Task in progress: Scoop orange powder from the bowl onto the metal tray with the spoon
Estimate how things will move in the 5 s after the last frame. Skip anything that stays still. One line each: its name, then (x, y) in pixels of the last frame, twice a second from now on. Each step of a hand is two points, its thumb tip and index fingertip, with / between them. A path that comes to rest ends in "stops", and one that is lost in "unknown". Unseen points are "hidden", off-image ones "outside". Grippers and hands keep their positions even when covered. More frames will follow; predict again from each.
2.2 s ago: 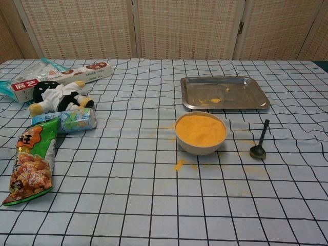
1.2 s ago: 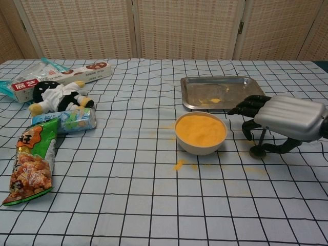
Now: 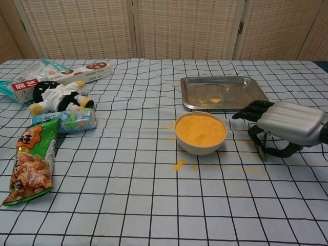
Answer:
dark metal spoon: (263, 143) (269, 140) (265, 108) (239, 99) (222, 110) (210, 117) (211, 117) (207, 118) stops
five-fingered robot hand: (265, 150)/(260, 145) (276, 149)/(268, 143) (273, 119)/(265, 112) (243, 109)/(238, 101) (223, 118)/(218, 112) (209, 123)/(204, 118) (213, 119)/(206, 110) (221, 111)/(209, 97) (231, 105)/(222, 96) (231, 104)/(224, 98) (229, 106)/(225, 102)

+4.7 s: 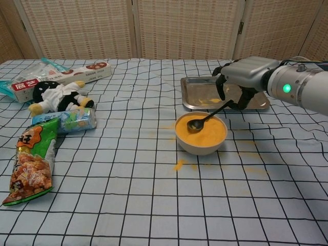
dark metal spoon: (207, 118) (207, 118) (207, 118) (207, 118) (206, 117) (206, 117) (203, 113) (201, 109) (207, 115) (214, 116) (209, 110)
five-fingered robot hand: (229, 105)/(223, 99) (229, 106)/(227, 103) (230, 106)/(227, 102) (230, 106)/(228, 103) (230, 107)/(228, 104) (230, 107)/(229, 104) (227, 104)/(225, 100) (225, 99)/(225, 95) (231, 105)/(231, 101) (240, 106)/(240, 101) (235, 100)/(235, 96)

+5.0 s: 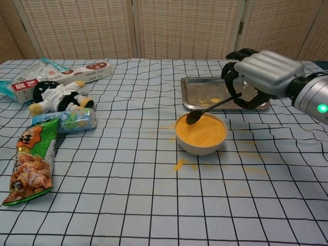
dark metal spoon: (209, 110) (213, 117) (215, 116) (224, 120) (223, 121) (216, 114) (222, 124) (213, 114) (211, 110) (211, 118) (214, 111)
five-fingered robot hand: (235, 100)/(235, 96) (240, 110)/(240, 106) (243, 107)/(243, 102) (252, 112)/(252, 107) (249, 111)/(249, 107) (243, 107)/(243, 103) (250, 115)/(250, 111) (240, 107)/(241, 103) (237, 105)/(238, 100) (238, 114)/(238, 109) (242, 105)/(243, 101)

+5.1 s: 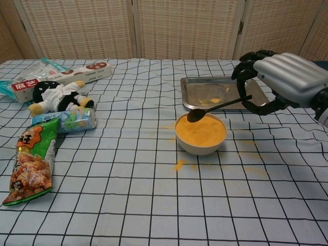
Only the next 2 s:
dark metal spoon: (214, 109) (215, 92) (225, 89) (225, 100) (225, 100)
five-fingered robot hand: (243, 103)/(244, 98) (242, 91)/(244, 86) (249, 85)/(246, 71) (256, 89)/(246, 57) (269, 88)/(256, 49)

